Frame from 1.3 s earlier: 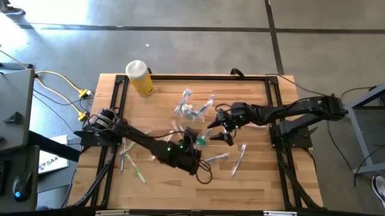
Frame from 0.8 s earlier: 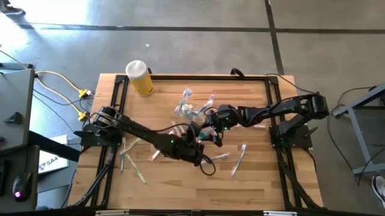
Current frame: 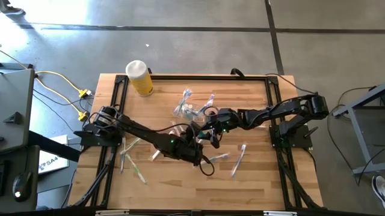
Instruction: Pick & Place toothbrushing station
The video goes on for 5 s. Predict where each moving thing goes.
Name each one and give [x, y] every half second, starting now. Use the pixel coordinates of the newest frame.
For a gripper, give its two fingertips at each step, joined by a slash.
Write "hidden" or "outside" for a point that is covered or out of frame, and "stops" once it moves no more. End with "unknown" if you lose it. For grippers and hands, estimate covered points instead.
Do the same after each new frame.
teal toothpaste tube: [202, 133] [201, 132] [201, 131] [201, 130] [200, 130] [200, 130] [200, 130] [200, 130] [200, 131] [195, 128] [191, 114]
robot's left gripper: [198, 125]/[195, 128] [198, 124]/[195, 127] [198, 123]/[195, 127] [195, 124]/[194, 132] [191, 127]/[191, 137] [194, 125]/[195, 134] [196, 126]/[196, 135] [197, 126]/[197, 135] [198, 130]/[197, 134] [189, 128]/[189, 132] [179, 112]/[180, 116]
robot's right gripper: [198, 137]/[198, 131] [199, 135]/[199, 131] [199, 134]/[199, 131] [199, 133]/[199, 131] [199, 135]/[199, 133] [199, 136]/[199, 133] [199, 135]/[199, 133] [199, 135]/[199, 133] [199, 136]/[199, 133] [200, 131]/[201, 123] [202, 133]/[203, 123]

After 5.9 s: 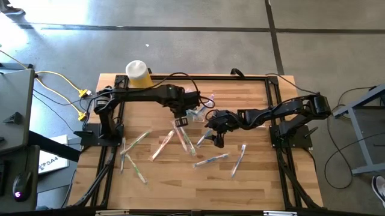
wrapped pink toothbrush: [162, 146] [162, 146] [162, 146] [162, 146] [162, 146] [162, 146] [162, 146] [163, 146] [162, 145] [155, 143] [164, 127]
robot's left gripper: [181, 109]/[181, 112] [180, 108]/[181, 111] [181, 111]/[181, 114] [183, 108]/[184, 116] [180, 107]/[182, 117] [165, 125]/[167, 134] [164, 131]/[166, 140] [165, 139]/[168, 147] [165, 143]/[166, 146] [158, 141]/[158, 142] [169, 132]/[169, 132]
robot's right gripper: [205, 138]/[205, 127] [205, 138]/[205, 128] [205, 138]/[205, 128] [205, 138]/[205, 128] [206, 141]/[205, 131] [209, 145]/[208, 135] [210, 144]/[210, 133] [210, 143]/[210, 133] [209, 144]/[209, 133] [213, 152]/[213, 141] [214, 152]/[216, 141]

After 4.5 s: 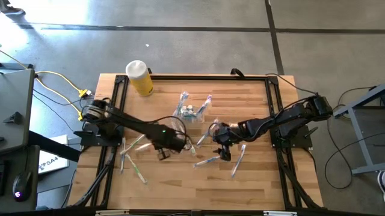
wrapped pink toothbrush: [155, 143] [164, 127] [174, 112] [176, 109] [178, 108] stops
wrapped pink toothbrush: [248, 125] [248, 125] [248, 125] [248, 125] [248, 125] [248, 125] [248, 125] [248, 125] [236, 122] [221, 119] [208, 115]
robot's left gripper: [158, 141]/[158, 142] [169, 132]/[169, 132] [178, 108]/[178, 108] [176, 105]/[176, 105] [179, 106]/[179, 108] [178, 103]/[180, 110] [179, 101]/[180, 110] [178, 100]/[179, 109] [179, 111]/[179, 121] [176, 109]/[178, 120] [175, 114]/[177, 124]
robot's right gripper: [213, 152]/[213, 141] [214, 152]/[216, 141] [213, 149]/[218, 138] [210, 144]/[215, 134] [210, 136]/[214, 126] [214, 134]/[218, 124] [239, 127]/[245, 118] [238, 129]/[243, 121] [236, 125]/[236, 125] [210, 116]/[210, 116] [207, 109]/[207, 109]

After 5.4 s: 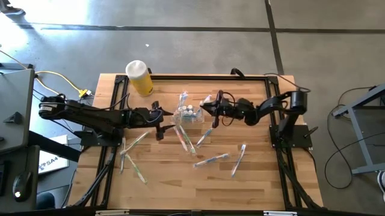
wrapped green toothbrush: [136, 169] [136, 169] [136, 169] [136, 169] [136, 169] [136, 169] [136, 169] [136, 169] [135, 169] hidden [161, 117]
robot's left gripper: [174, 115]/[175, 125] [162, 117]/[165, 126] [153, 123]/[157, 131] [150, 131]/[151, 140] [140, 158]/[142, 162] [130, 168]/[135, 169] [132, 168]/[137, 168] [131, 166]/[136, 166] [132, 166]/[136, 167] [151, 146]/[151, 146] [164, 109]/[164, 109]
robot's right gripper: [201, 106]/[201, 106] [199, 110]/[199, 110] [199, 117]/[199, 114] [200, 118]/[202, 107] [200, 121]/[203, 109] [200, 124]/[202, 113] [201, 131]/[202, 119] [202, 138]/[202, 125] stops

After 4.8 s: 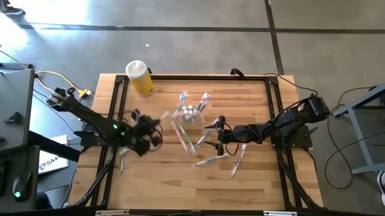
wrapped green toothbrush: [156, 124] [168, 106] [173, 101] [179, 102] stops
robot's left gripper: [161, 119]/[161, 119] [169, 103]/[169, 103] [174, 97]/[174, 97] [178, 98]/[178, 98] [179, 101]/[179, 101] [176, 106]/[176, 106] [178, 114]/[178, 114] [177, 109]/[177, 110] [176, 107]/[178, 113] stops
robot's right gripper: [203, 141]/[204, 129] [202, 139]/[204, 126] [202, 139]/[204, 126] [202, 139]/[204, 126] [202, 139]/[204, 127] [203, 139]/[204, 127] [202, 139]/[204, 127] [203, 139]/[204, 127] [205, 138]/[207, 126] [210, 135]/[213, 124] [210, 136]/[213, 125]

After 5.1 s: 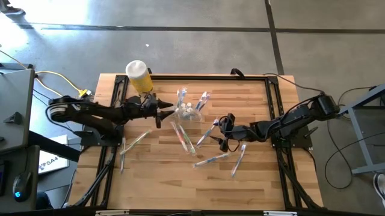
wrapped green toothbrush: [136, 142] [136, 142] [136, 142] [136, 142] [136, 142] [138, 144] [160, 140] [185, 142] [196, 145] [204, 148] [208, 149]
robot's left gripper: [174, 105]/[175, 111] [166, 122]/[166, 129] [136, 139]/[140, 145] [126, 144]/[132, 148] [127, 144]/[132, 149] [130, 148]/[133, 152] [157, 136]/[157, 137] [184, 135]/[184, 136] [203, 141]/[203, 141] [210, 140]/[209, 140] [211, 141]/[210, 141]
robot's right gripper: [210, 136]/[213, 125] [210, 136]/[213, 125] [210, 136]/[213, 125] [210, 137]/[213, 126] [210, 138]/[213, 127] [210, 139]/[213, 128] [209, 143]/[210, 133] [204, 135]/[205, 128] [204, 136]/[204, 128] [205, 139]/[204, 131] [204, 135]/[204, 134]

